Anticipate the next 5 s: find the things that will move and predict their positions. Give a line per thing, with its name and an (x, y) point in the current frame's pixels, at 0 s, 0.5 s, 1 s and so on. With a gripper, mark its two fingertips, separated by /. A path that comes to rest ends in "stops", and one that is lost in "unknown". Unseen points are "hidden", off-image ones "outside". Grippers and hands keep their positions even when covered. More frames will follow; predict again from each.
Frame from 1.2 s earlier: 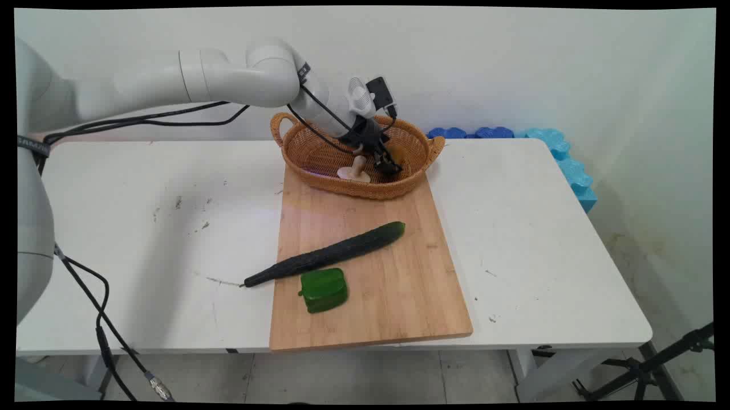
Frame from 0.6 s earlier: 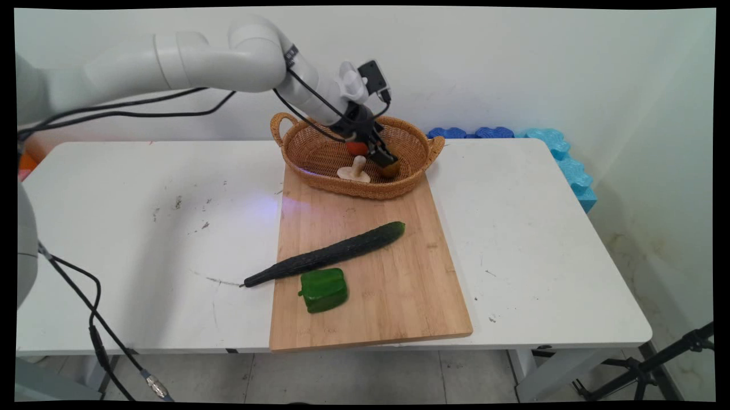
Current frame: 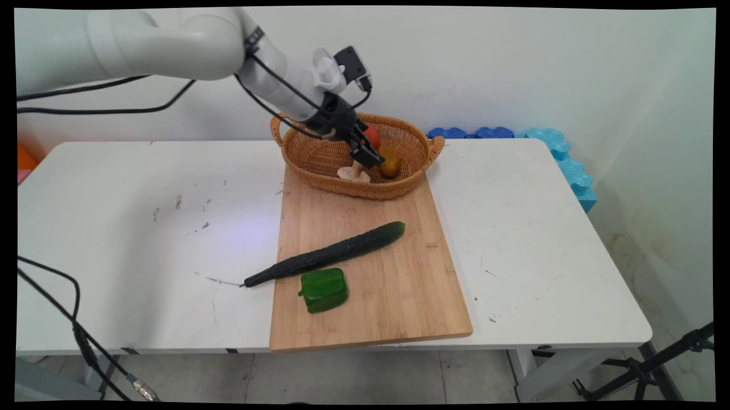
long dark green cucumber: (330, 254) (330, 254) (330, 254) (330, 254) (330, 254) (330, 250) (330, 243) (333, 238) (337, 230) (347, 205) (354, 166)
black robot gripper: (379, 165)/(376, 140) (361, 187)/(359, 160) (345, 212)/(342, 185) (328, 238)/(326, 209) (326, 254)/(325, 227) (327, 259)/(327, 235) (328, 256)/(328, 237) (331, 251)/(331, 231) (334, 243)/(334, 223) (340, 216)/(340, 198) (347, 177)/(347, 159)

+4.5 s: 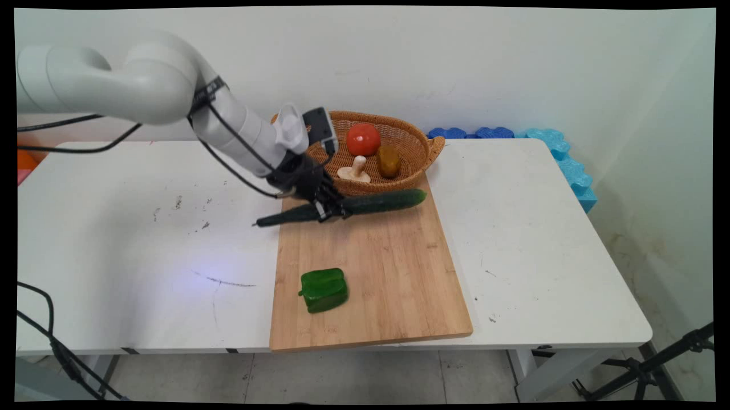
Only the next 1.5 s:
long dark green cucumber: (347, 207) (354, 169) (359, 136) (362, 120)
black robot gripper: (340, 219)/(340, 200) (346, 180)/(346, 162) (351, 146)/(352, 129) (351, 129)/(354, 113)

